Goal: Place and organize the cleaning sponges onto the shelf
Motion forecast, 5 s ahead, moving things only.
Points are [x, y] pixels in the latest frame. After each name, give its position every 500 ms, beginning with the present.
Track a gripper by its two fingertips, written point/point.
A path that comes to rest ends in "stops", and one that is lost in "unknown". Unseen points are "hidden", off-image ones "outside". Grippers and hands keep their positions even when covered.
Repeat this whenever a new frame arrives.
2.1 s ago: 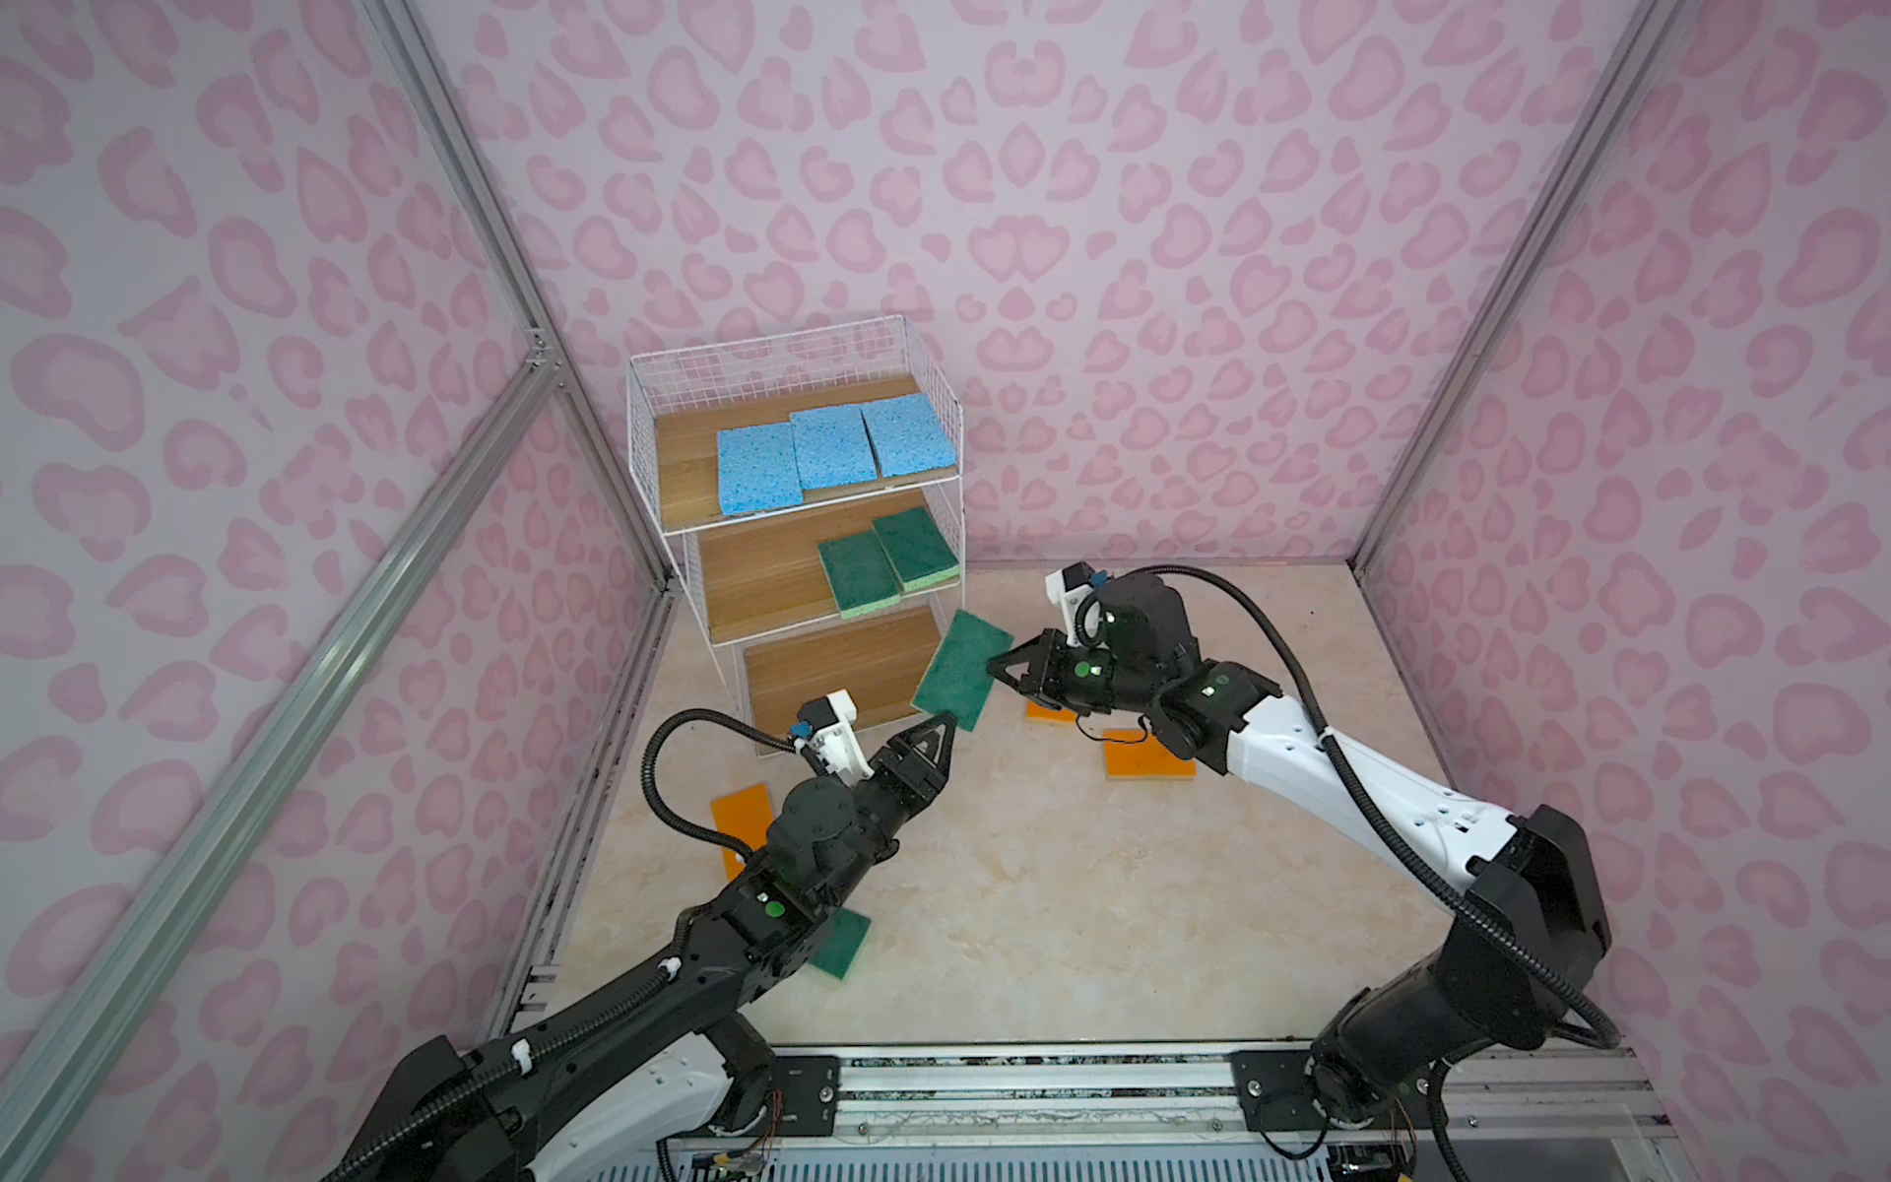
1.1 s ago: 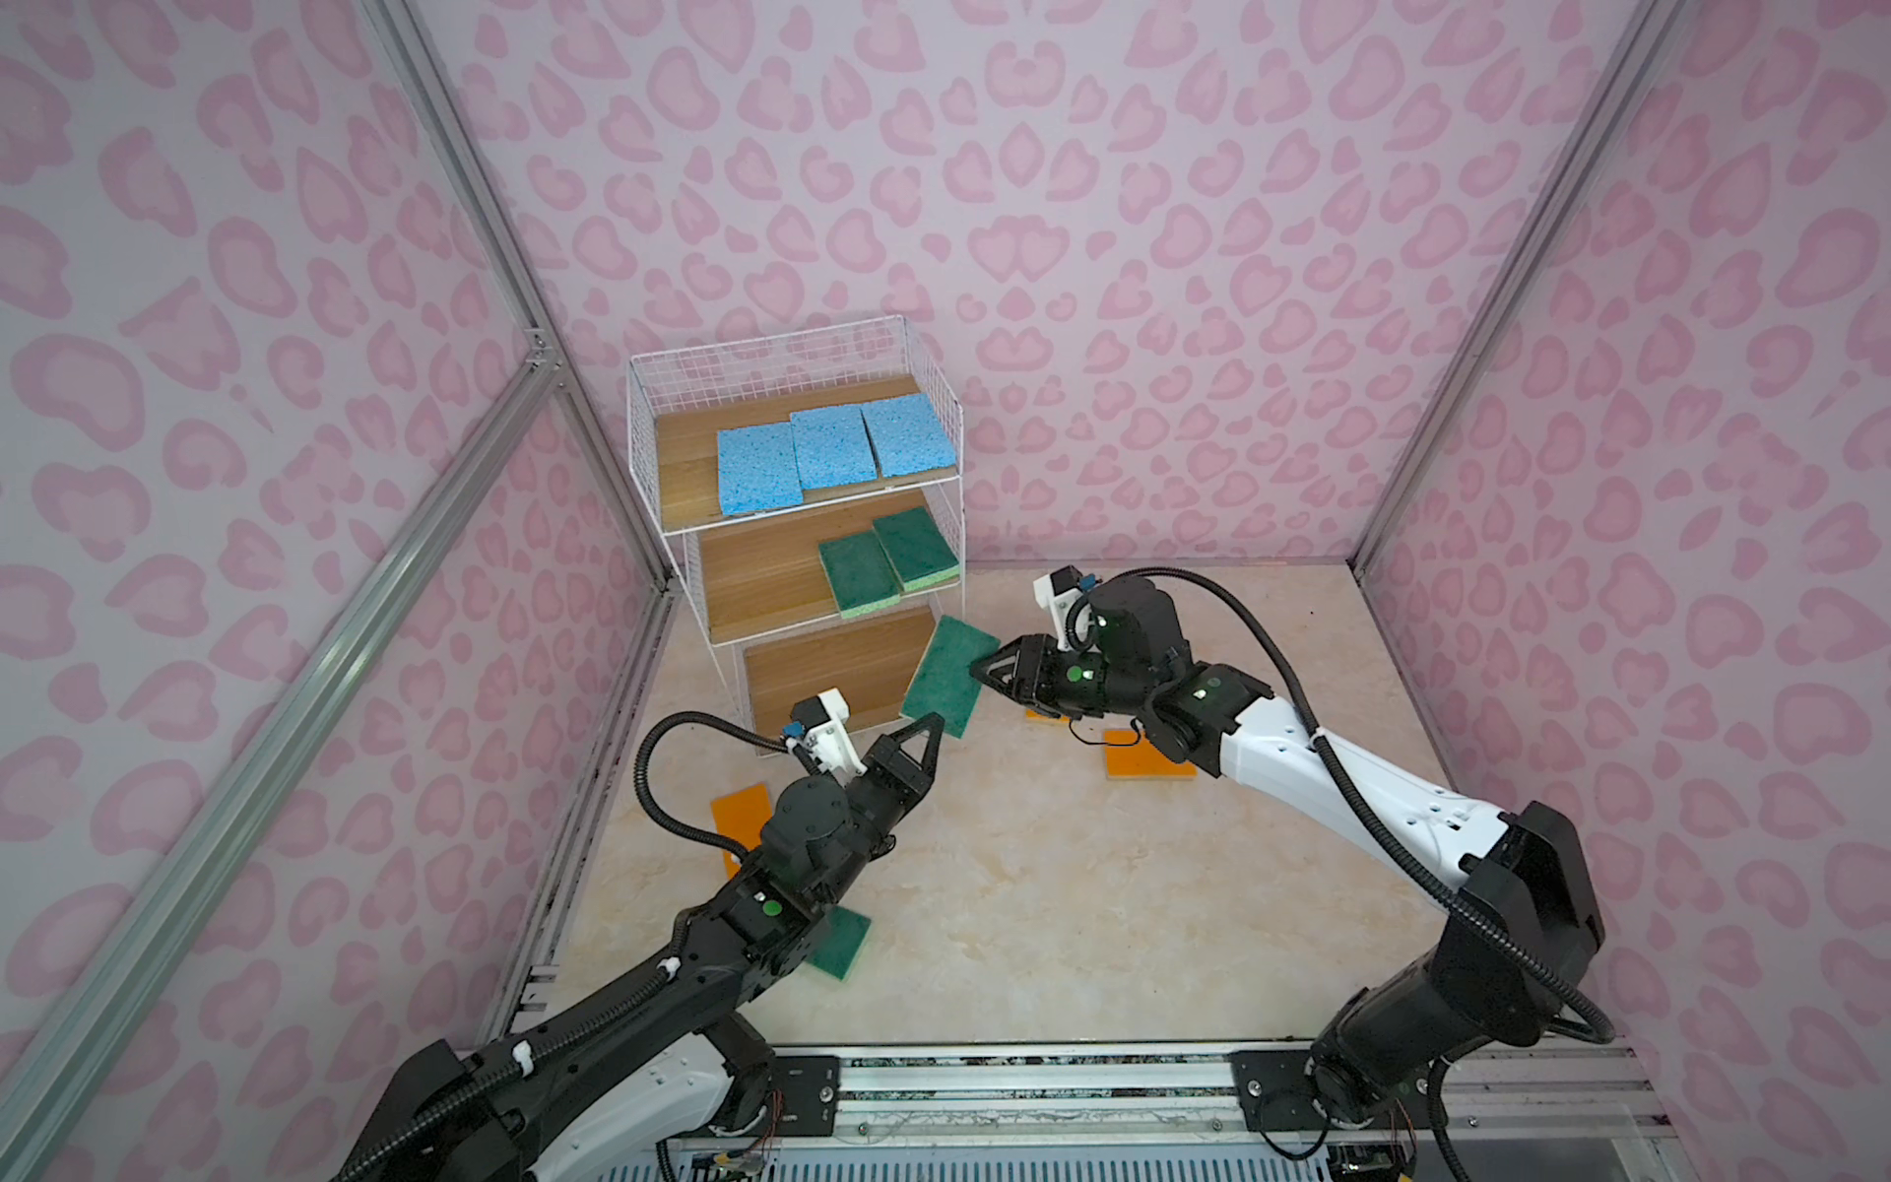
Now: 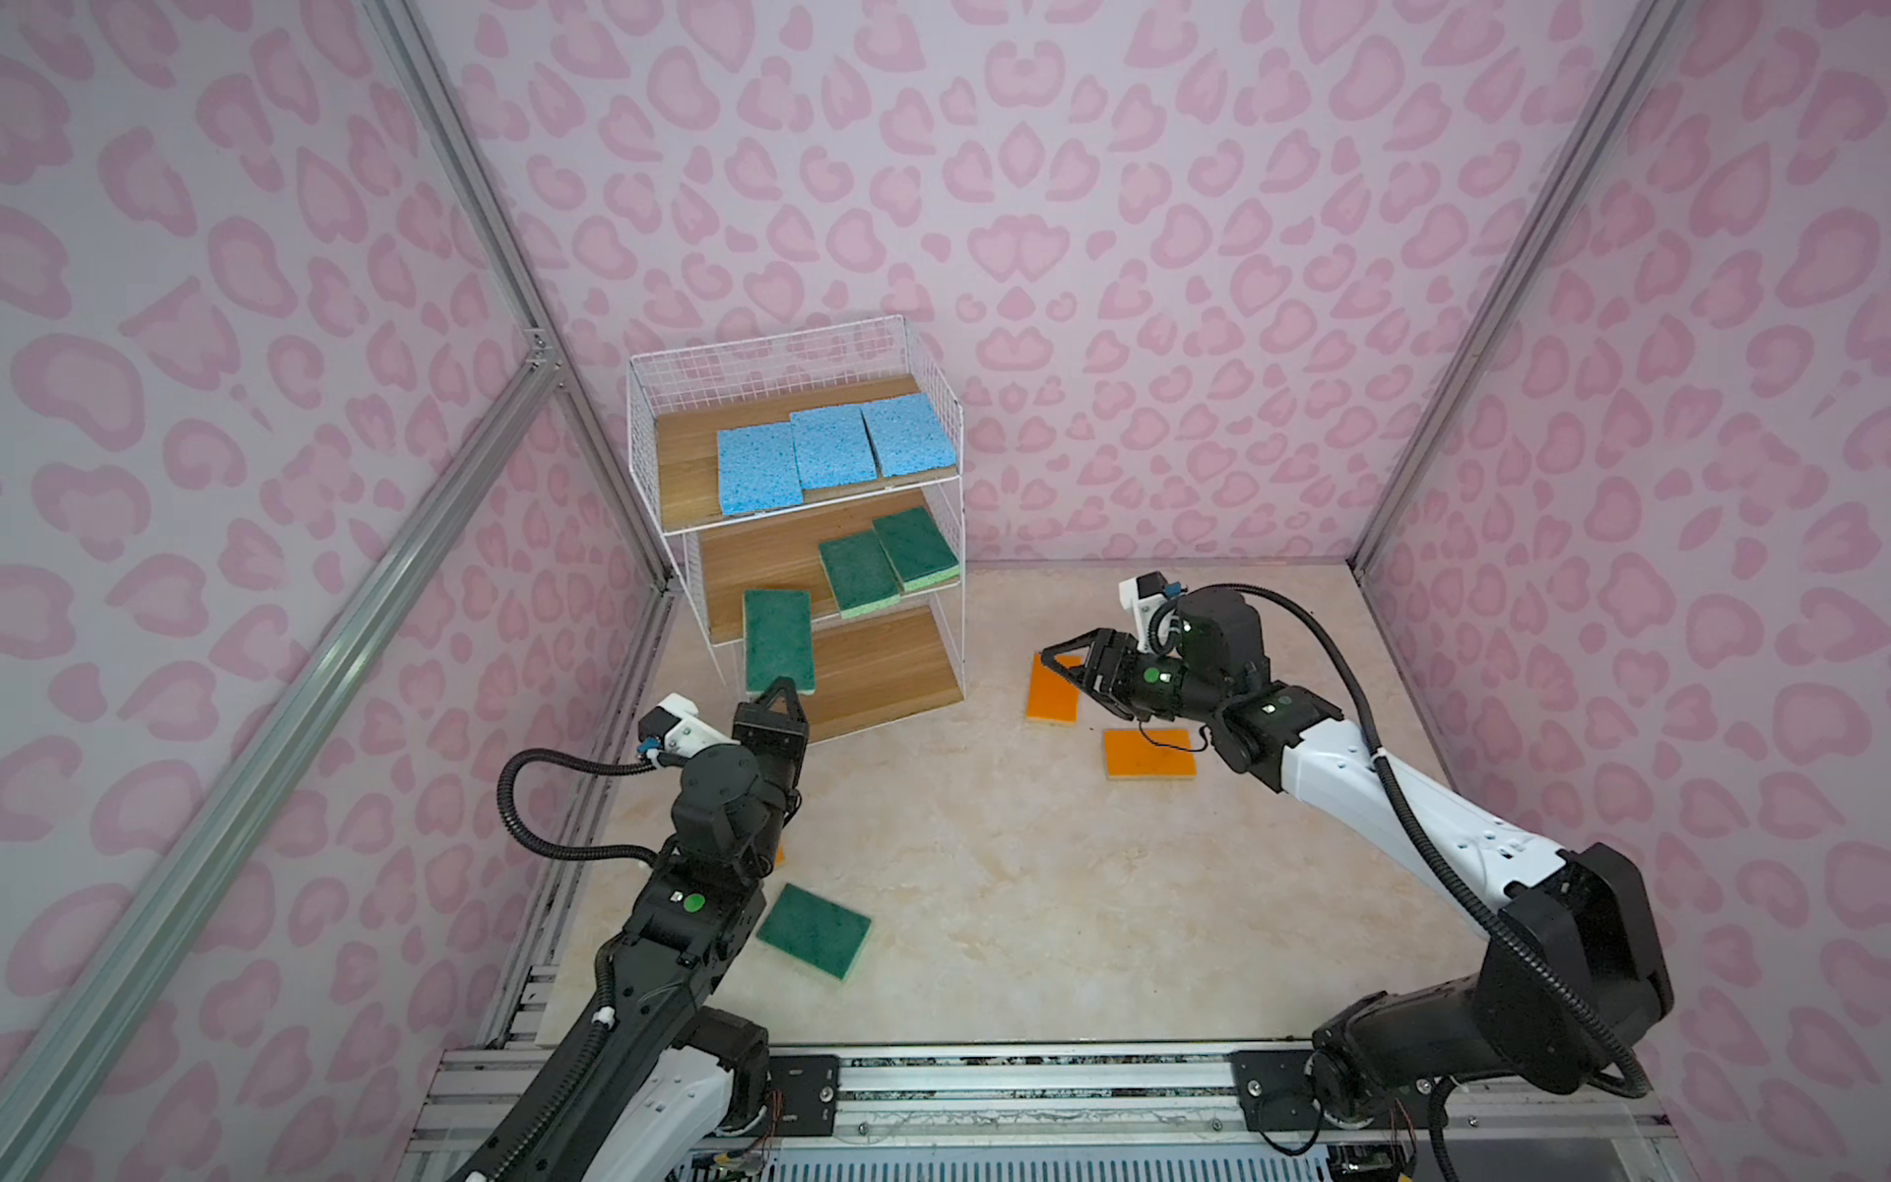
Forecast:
green sponge: [777, 641] [781, 608] [790, 580] stops
robot's left gripper: [787, 683]/[787, 681] [785, 641]/[785, 638] [800, 615]/[800, 613] [808, 596]/[808, 593] [812, 597]/[812, 594] [821, 607]/[822, 581] [815, 627]/[819, 568] [793, 671]/[822, 612] [770, 808]/[818, 755] [749, 860]/[799, 804] [742, 866]/[795, 811]
robot's right gripper: [1044, 654]/[1067, 672] [1063, 652]/[1085, 671] [1068, 650]/[1090, 670] [1074, 647]/[1094, 668] [1075, 650]/[1095, 670] [1077, 651]/[1098, 672] [1078, 652]/[1099, 672] [1046, 685]/[1073, 698] [924, 845]/[964, 830] [862, 905]/[899, 881] [849, 927]/[879, 906]

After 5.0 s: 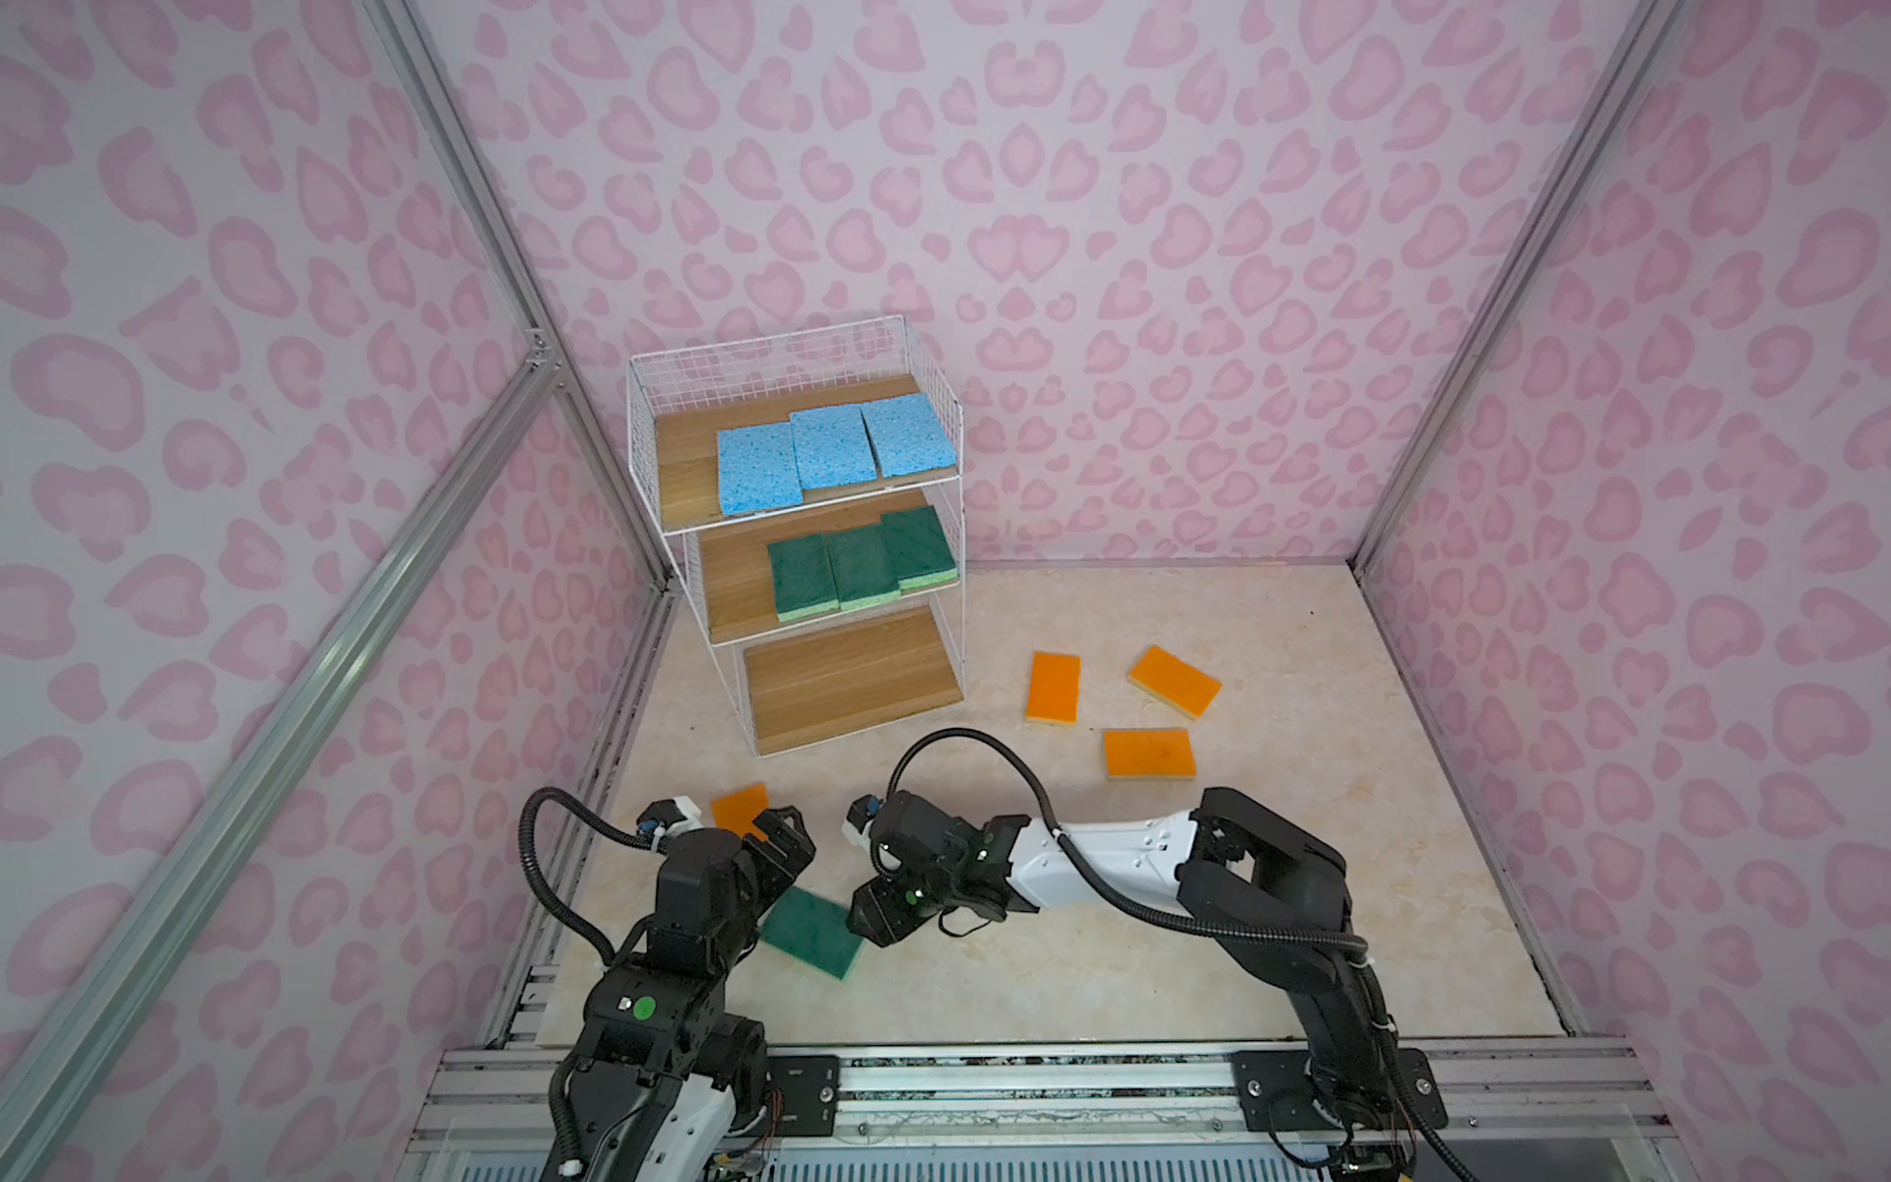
green sponge: [813, 931] [813, 931] [851, 907] [966, 872] [957, 869] [957, 869] [957, 869] [979, 840] [1004, 756] [1012, 691] [993, 677]
robot's left gripper: [742, 866]/[795, 811] [742, 866]/[796, 812] [745, 867]/[799, 813] [770, 868]/[822, 817] [774, 862]/[826, 812] [776, 860]/[827, 811] [779, 862]/[830, 814] [816, 844]/[868, 808] [885, 815]/[928, 796] [937, 761]/[964, 744] [968, 724]/[987, 711]
robot's right gripper: [849, 927]/[879, 906] [850, 926]/[862, 918] [893, 901]/[894, 900] [1004, 884]/[1007, 884] [977, 878]/[1009, 879] [978, 855]/[1006, 853] [969, 867]/[983, 865] [989, 841]/[991, 841] [1047, 756]/[1048, 757] [1028, 684]/[1029, 684] [1007, 681]/[1008, 681]

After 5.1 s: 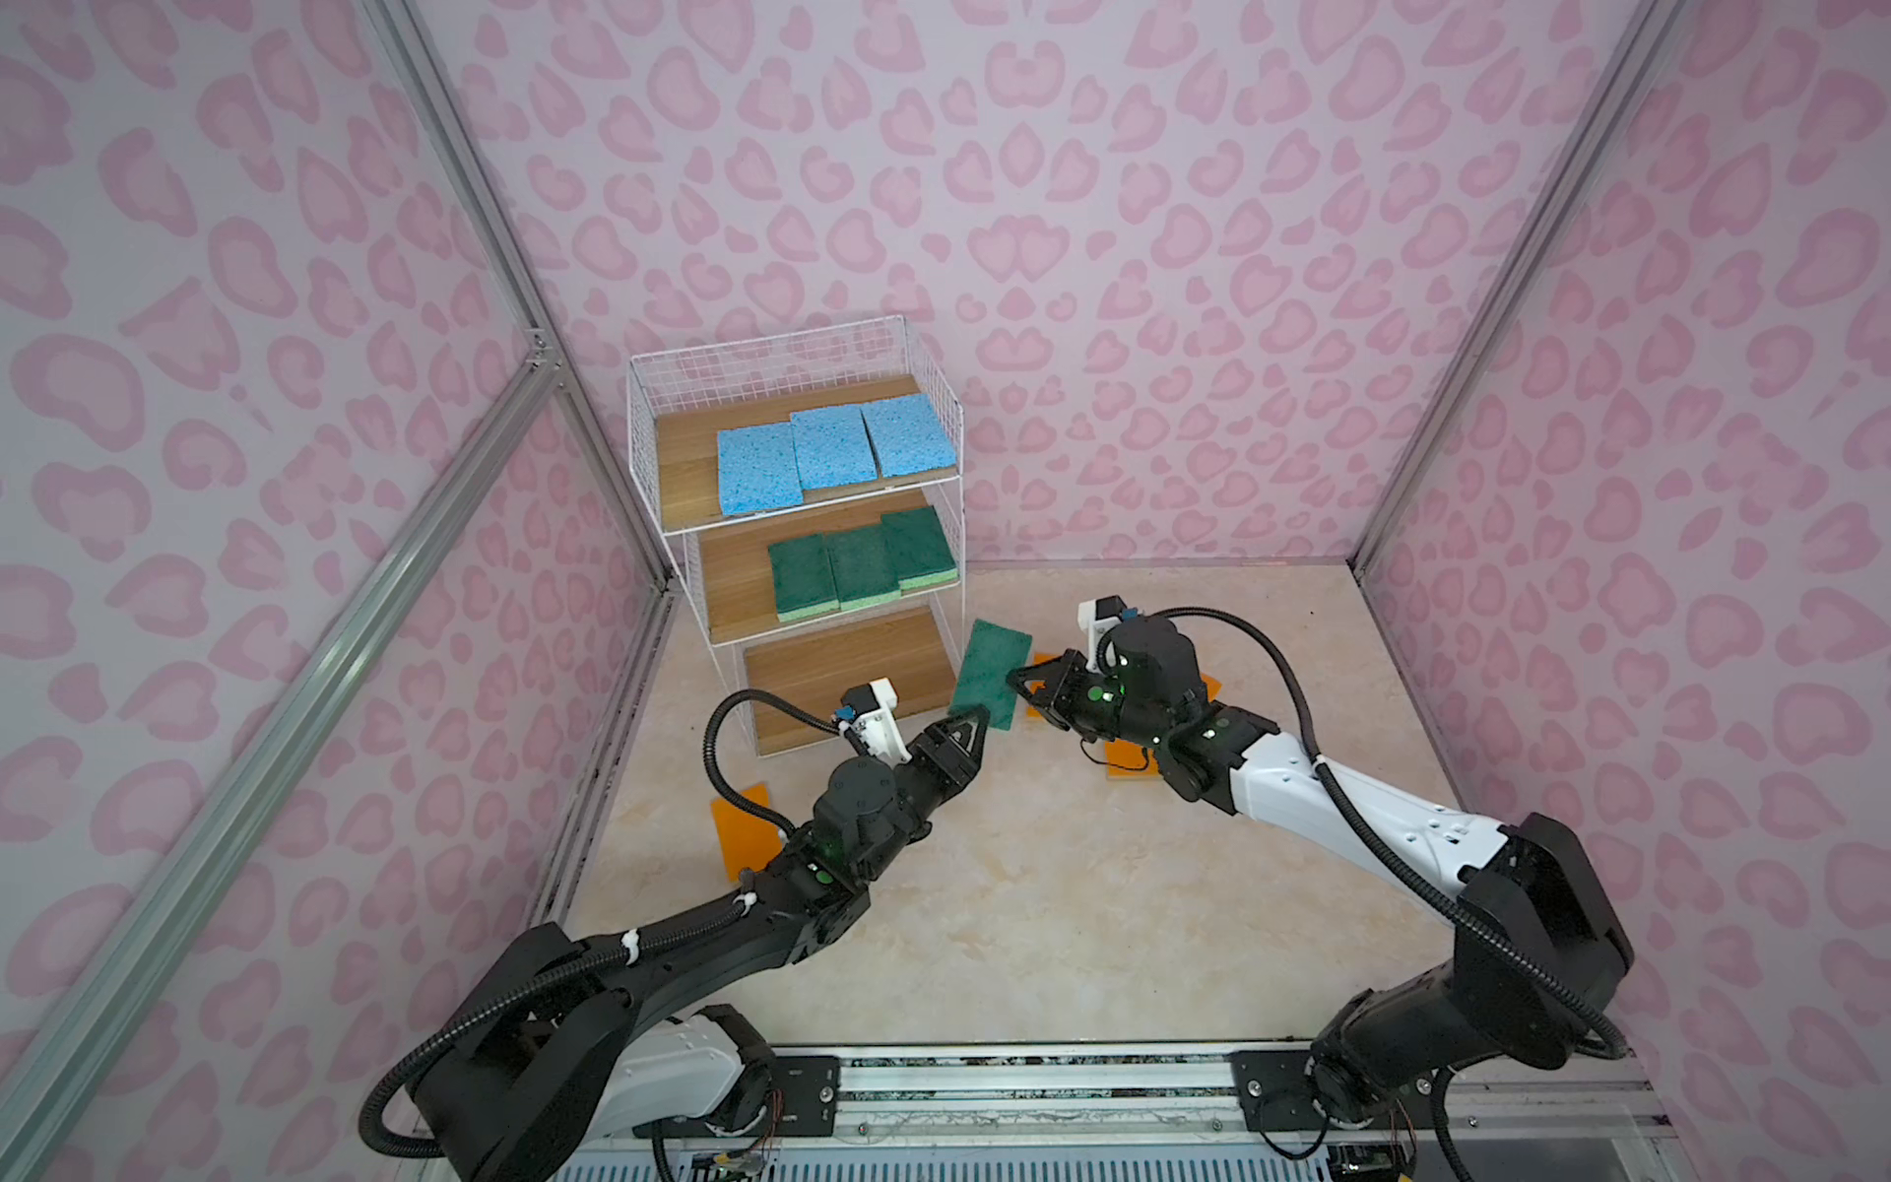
green sponge: [990, 674] [990, 678] [970, 676] [853, 656] [757, 625] [743, 603] [739, 600] stops
robot's left gripper: [971, 724]/[988, 711] [974, 721]/[989, 708] [981, 709]/[983, 707] [857, 697]/[858, 696] [768, 661]/[768, 658] [745, 628]/[745, 625] [742, 626]/[743, 623] [738, 621]/[740, 617] [745, 614]/[746, 611] [746, 601]/[747, 598] [750, 612]/[761, 583]
robot's right gripper: [1008, 678]/[1009, 679] [1011, 677]/[1012, 678] [1002, 676]/[1016, 687] [1037, 683]/[1059, 701] [1047, 688]/[1068, 707] stops

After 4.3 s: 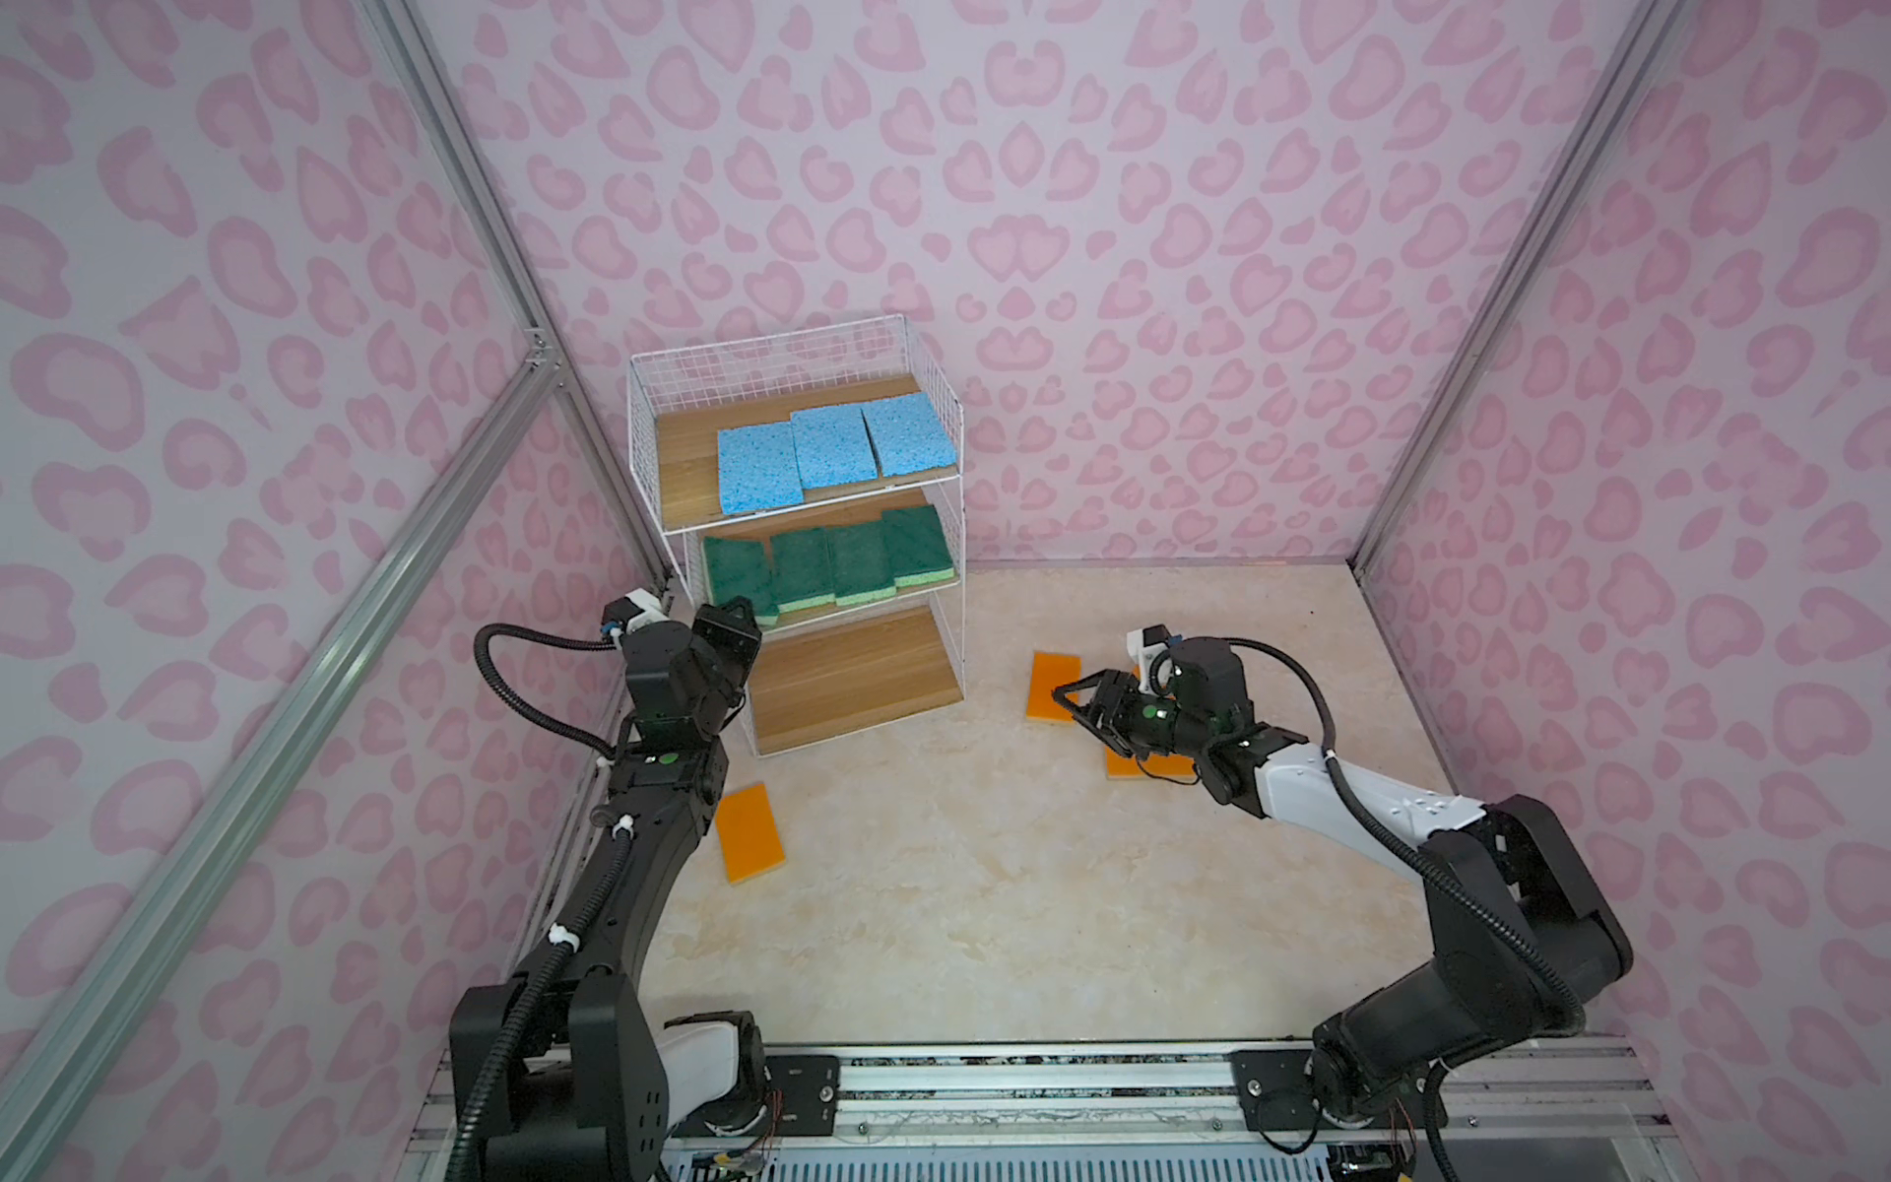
robot's left gripper: [747, 604]/[748, 601] [746, 606]/[752, 588] [755, 614]/[767, 578] [753, 625]/[772, 576] [748, 662]/[772, 607] [746, 676]/[763, 636] [748, 663]/[748, 661] [743, 641]/[744, 640] [735, 634]/[744, 613] [747, 744]/[770, 705] [728, 853]/[774, 798]

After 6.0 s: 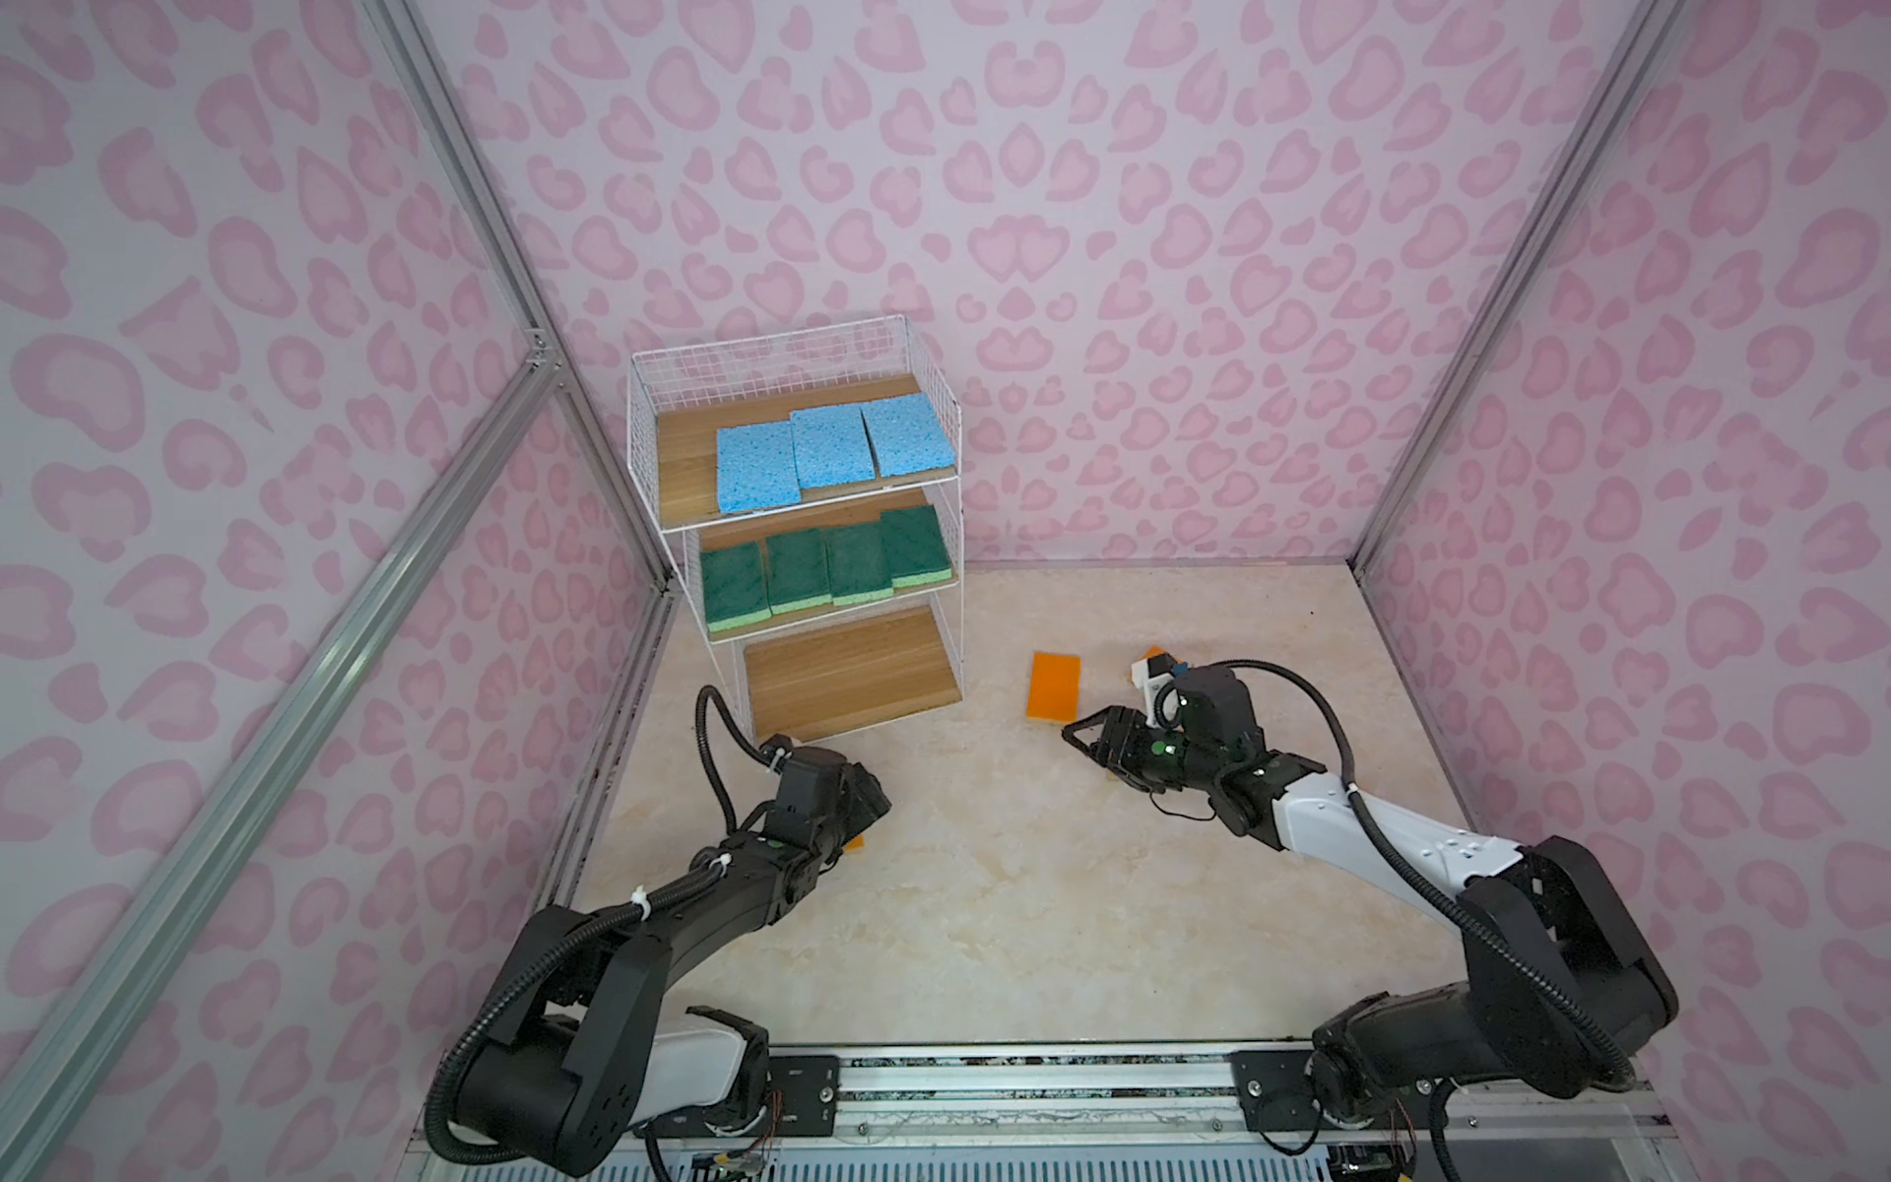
orange sponge: [833, 813] [949, 792] [949, 792] [949, 792] [940, 789] [941, 773] [937, 757] [926, 759] stops
robot's left gripper: [831, 822]/[880, 785] [944, 776]/[990, 741] [906, 796]/[949, 772] [880, 831]/[919, 812] [884, 840]/[918, 823] [895, 840]/[915, 829] [876, 814]/[890, 803] [883, 804]/[901, 791] [898, 801]/[911, 790] [906, 790]/[908, 789] [905, 786]/[906, 784]
robot's right gripper: [1065, 732]/[1088, 748] [1069, 749]/[1094, 765] [1027, 777]/[1054, 788] [966, 790]/[991, 797] [953, 792]/[962, 794] [955, 780]/[956, 780] [955, 759]/[956, 760] [942, 759]/[943, 760] [940, 758]/[941, 758] stops

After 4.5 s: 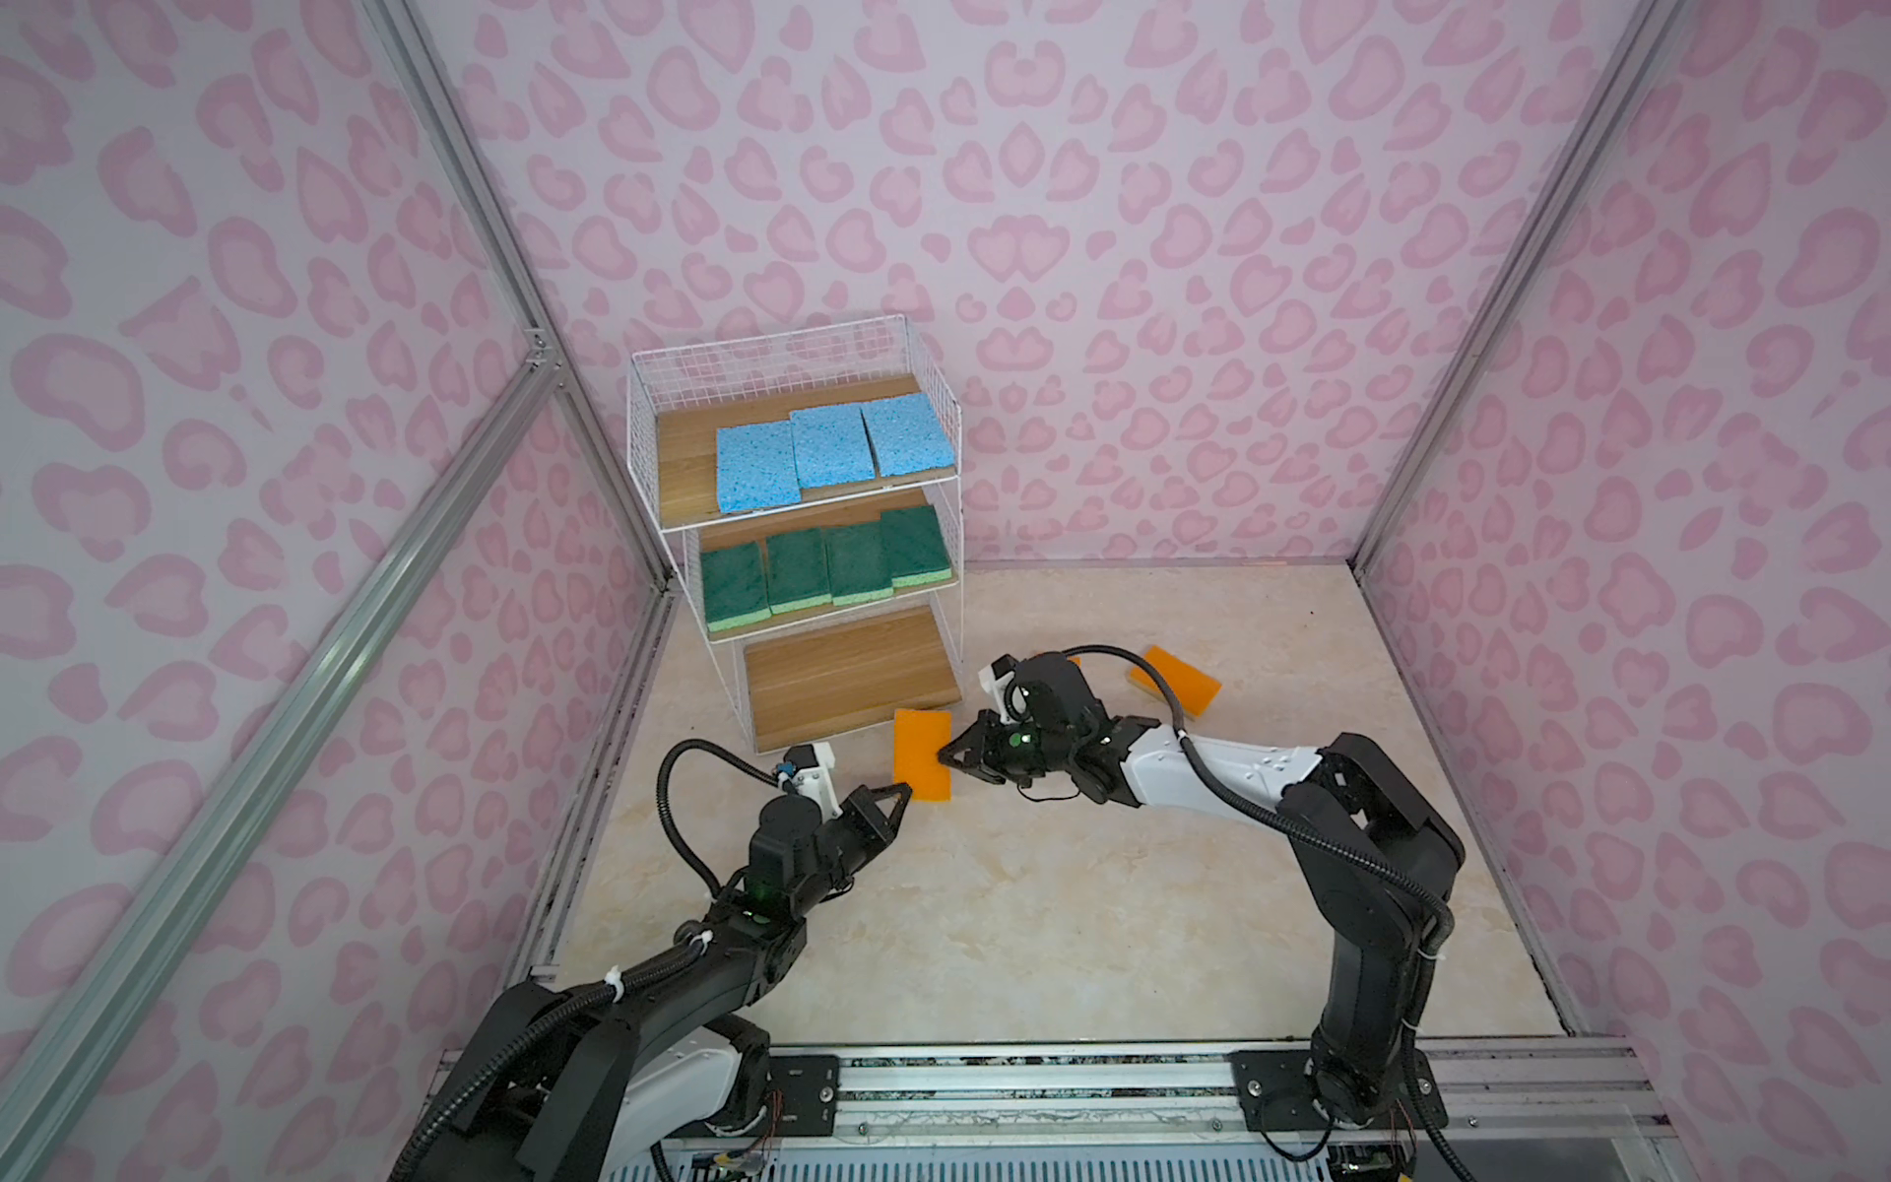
orange sponge: [922, 756] [919, 751] [913, 709] [918, 678] [922, 653] [925, 655] [925, 664] [924, 674] stops
robot's left gripper: [906, 790]/[908, 789] [905, 786]/[906, 784] [903, 744]/[904, 743] [912, 701]/[913, 699] [919, 683]/[920, 681] [928, 682]/[929, 680] [925, 697]/[926, 695] [922, 704]/[938, 676] [920, 723]/[952, 682] [923, 738]/[952, 703] [917, 757]/[936, 733]
robot's right gripper: [939, 756]/[940, 757] [937, 743]/[950, 750] [982, 724]/[1003, 735] [1043, 733]/[1064, 745] [1068, 739]/[1089, 751] [1081, 741]/[1102, 755] [1080, 735]/[1101, 749] [1080, 730]/[1101, 743] [1083, 715]/[1106, 728] [1088, 710]/[1113, 724] [1084, 725]/[1109, 738]

